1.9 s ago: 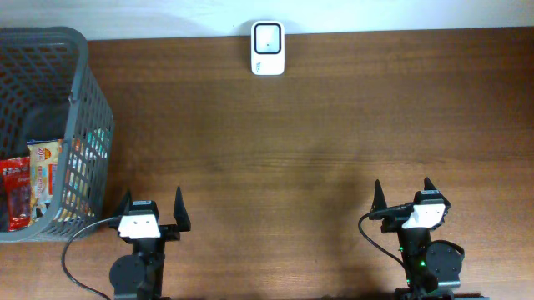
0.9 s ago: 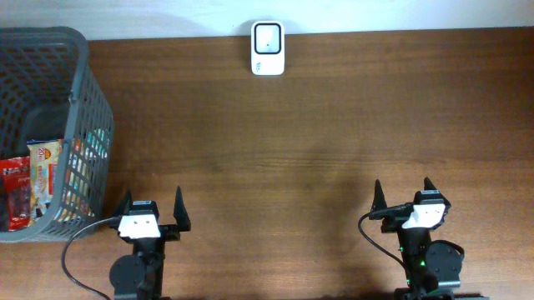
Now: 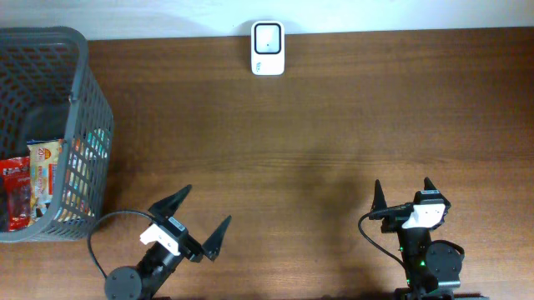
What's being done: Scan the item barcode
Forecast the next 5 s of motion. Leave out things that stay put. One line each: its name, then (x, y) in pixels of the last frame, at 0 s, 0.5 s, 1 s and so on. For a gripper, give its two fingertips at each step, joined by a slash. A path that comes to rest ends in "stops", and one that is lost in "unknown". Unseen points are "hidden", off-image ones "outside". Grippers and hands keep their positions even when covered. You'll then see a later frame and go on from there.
small orange tissue pack: (79, 150) (79, 150) (79, 150) (79, 150) (79, 150) (79, 150) (79, 150) (62, 138) (70, 121) (154, 125) (238, 130)
robot's left gripper: (189, 186)/(226, 214) (165, 192)/(217, 226) (143, 111)/(198, 141) outside/(20, 45) outside/(9, 121) (25, 147)/(51, 133) (48, 151)/(67, 141) (72, 151)/(72, 151) outside (129, 24)/(129, 24) (269, 100)/(269, 100)

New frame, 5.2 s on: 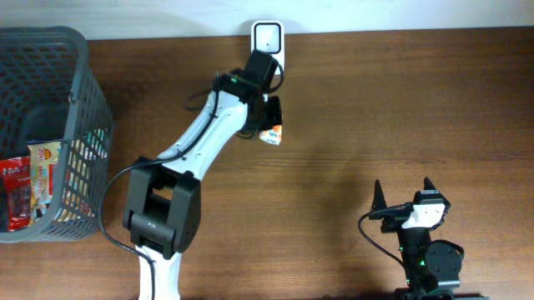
small orange tissue pack: (271, 132) (281, 135) (290, 137) stops
yellow wet wipes packet: (59, 181) (59, 181) (59, 181) (59, 181) (59, 181) (59, 181) (59, 180) (54, 171) (33, 137) (16, 94) (159, 70)
robot's left gripper: (269, 123)/(269, 123) (281, 135)/(305, 130) (141, 54)/(193, 40) outside (4, 194)/(42, 170) (32, 202)/(57, 188) (47, 194)/(47, 194) (30, 191)/(64, 172) (38, 172)/(38, 172) (9, 87)/(9, 87) (161, 50)/(161, 50)

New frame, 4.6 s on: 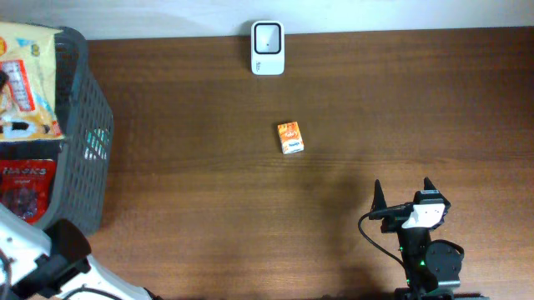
yellow wet wipes packet: (15, 82) (195, 67) (242, 133) (246, 135) (251, 137) stops
small teal tissue pack: (96, 143) (96, 143) (96, 143) (96, 143) (96, 143) (96, 143) (96, 143) (96, 143) (96, 143) (32, 85) (233, 89)
robot's left gripper: (10, 74)/(10, 74) (190, 56)/(190, 56) (241, 114)/(241, 114) (230, 96)/(249, 91) (79, 40)/(128, 24) outside/(39, 88) outside/(17, 104) (54, 143)/(80, 129) (92, 142)/(95, 140) (23, 80)/(23, 80) (227, 74)/(227, 74)

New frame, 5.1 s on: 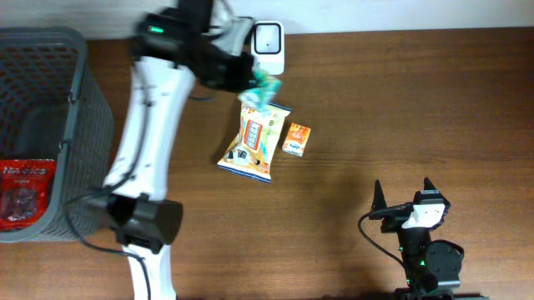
small teal tissue pack: (260, 90) (280, 153) (282, 159) stops
robot's left gripper: (253, 80)/(253, 80) (268, 143)/(284, 144) (200, 74)/(248, 77) (39, 85)/(94, 65) outside/(32, 75) outside/(30, 88) outside/(36, 151) (16, 190)/(49, 177) (38, 182)/(56, 176) (58, 158)/(74, 154) (11, 202)/(49, 184)

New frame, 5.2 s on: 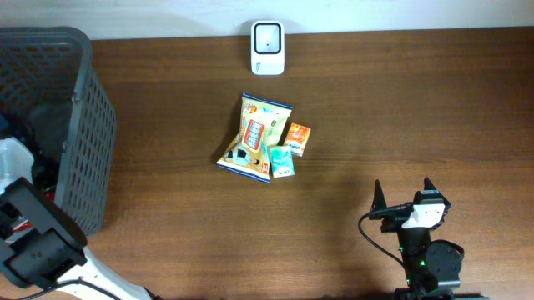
red Hacks candy bag: (28, 194) (38, 130) (186, 66) (311, 111) (343, 138) stops
robot's left gripper: (24, 207)/(60, 190) (48, 172)/(48, 172) (149, 48)/(149, 48) (326, 113)/(326, 113) (305, 116)/(344, 113) (196, 113)/(242, 108) stops

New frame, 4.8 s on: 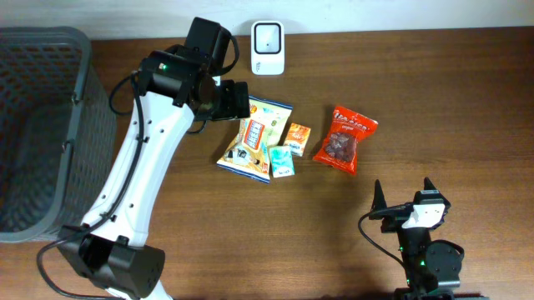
red Hacks candy bag: (345, 140) (345, 140) (345, 140) (345, 140) (345, 140) (345, 140) (345, 140) (342, 137) (334, 136) (340, 146) (340, 146)
robot's right gripper: (379, 182)/(424, 179) (366, 185)/(409, 175) (343, 212)/(384, 177) (394, 141)/(458, 124) (350, 118)/(389, 104) (342, 131)/(376, 124) (349, 148)/(366, 154) (343, 143)/(343, 143) (341, 122)/(341, 122) (360, 130)/(366, 134) (342, 172)/(345, 173)

